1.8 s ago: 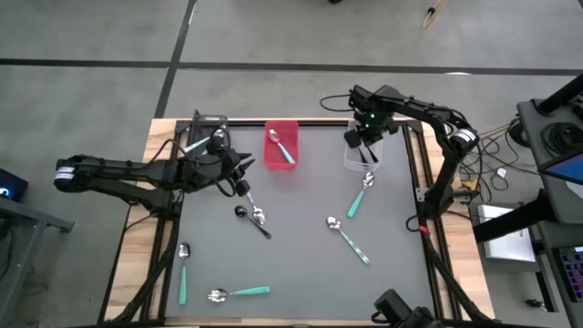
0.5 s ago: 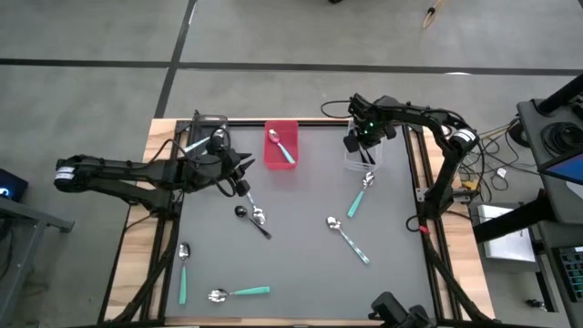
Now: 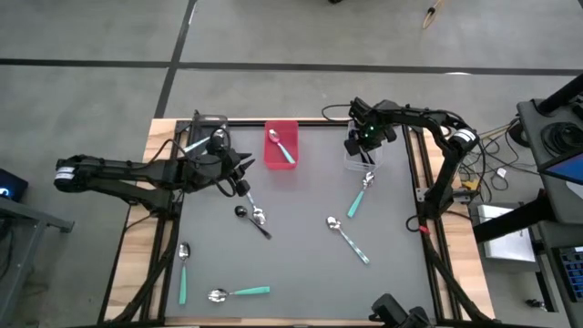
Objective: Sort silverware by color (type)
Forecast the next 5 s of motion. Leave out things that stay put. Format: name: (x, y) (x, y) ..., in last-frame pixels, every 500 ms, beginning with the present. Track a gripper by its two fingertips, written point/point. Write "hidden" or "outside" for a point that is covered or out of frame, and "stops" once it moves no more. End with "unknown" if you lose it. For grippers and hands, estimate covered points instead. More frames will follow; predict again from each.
robot's left gripper: (252, 155)/(254, 159) (252, 155)/(254, 159) (252, 155)/(254, 159) (250, 160)/(252, 163) (249, 177)/(251, 180) (251, 192)/(253, 195) (259, 194)/(261, 197) (254, 205)/(254, 209) (251, 200)/(249, 204) (250, 189)/(249, 193) (248, 191)/(246, 195)
robot's right gripper: (365, 151)/(365, 151) (363, 150)/(364, 149) (361, 145)/(362, 144) (353, 144)/(354, 143) (336, 169)/(337, 168) (327, 191)/(328, 189) (328, 200)/(328, 198) stops

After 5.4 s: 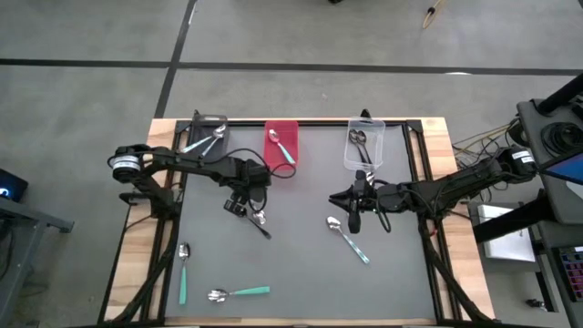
spoon with pale blue patterned handle: (251, 200) (251, 200) (252, 200) (255, 197) (265, 198) (273, 218) (278, 232) (283, 232) (288, 231) (290, 233) (292, 234)
robot's left gripper: (251, 189)/(247, 197) (251, 190)/(248, 196) (251, 195)/(247, 201) (248, 198)/(248, 199) (264, 198)/(264, 198) (278, 222)/(278, 223) (282, 236)/(282, 236) (286, 237)/(286, 237) (292, 234)/(292, 234) stops
robot's right gripper: (328, 200)/(329, 198) (329, 200)/(329, 198) (329, 200)/(329, 198) (329, 200)/(329, 198) (329, 200)/(329, 198) (327, 203)/(327, 201) (310, 218)/(309, 208) (296, 229)/(292, 214) (287, 232)/(283, 217) (287, 236)/(283, 225) (285, 230)/(285, 229)

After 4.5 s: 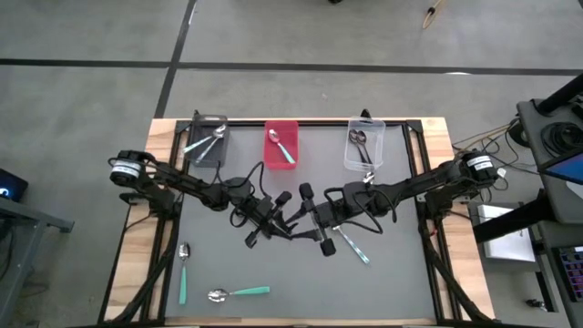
spoon with pale blue patterned handle: (290, 233) (292, 234) (300, 221) (303, 201) (301, 191) (300, 185) (300, 185) (300, 186) (296, 189) (277, 180) (240, 158)
robot's left gripper: (293, 238)/(293, 238) (295, 235)/(292, 238) (296, 218)/(292, 226) (287, 194)/(287, 203) (291, 188)/(294, 196) (299, 185)/(302, 193) (301, 187)/(304, 191) (302, 188)/(303, 189) (299, 189)/(299, 190) (279, 181)/(280, 181) (242, 159)/(243, 159)
robot's right gripper: (287, 236)/(283, 225) (285, 230)/(285, 229) (291, 210)/(291, 210) (298, 185)/(298, 185) (301, 173)/(301, 173) (303, 170)/(303, 170) (303, 170)/(303, 170) (303, 170)/(303, 170) (301, 172)/(307, 166) stops

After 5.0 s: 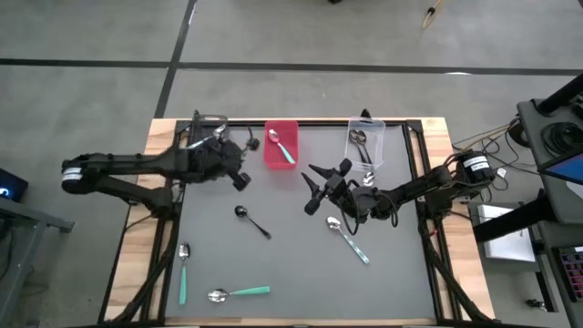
spoon with pale blue patterned handle: (240, 158) (224, 156) (209, 153) (199, 151) (199, 150) (198, 148) (195, 146) (191, 144) (190, 143) (197, 141) (202, 140)
robot's left gripper: (242, 159)/(243, 159) (219, 141)/(220, 141) (206, 145)/(206, 145) (203, 147)/(203, 147) (202, 146)/(202, 147) (200, 147)/(201, 147) (195, 149)/(195, 150) (192, 147)/(192, 147) (189, 142)/(189, 143) (201, 135)/(202, 136) (202, 141)/(202, 142)
robot's right gripper: (302, 172)/(308, 165) (314, 164)/(319, 157) (318, 176)/(320, 170) (318, 185)/(318, 181) (319, 186)/(320, 182) (322, 189)/(323, 185) stops

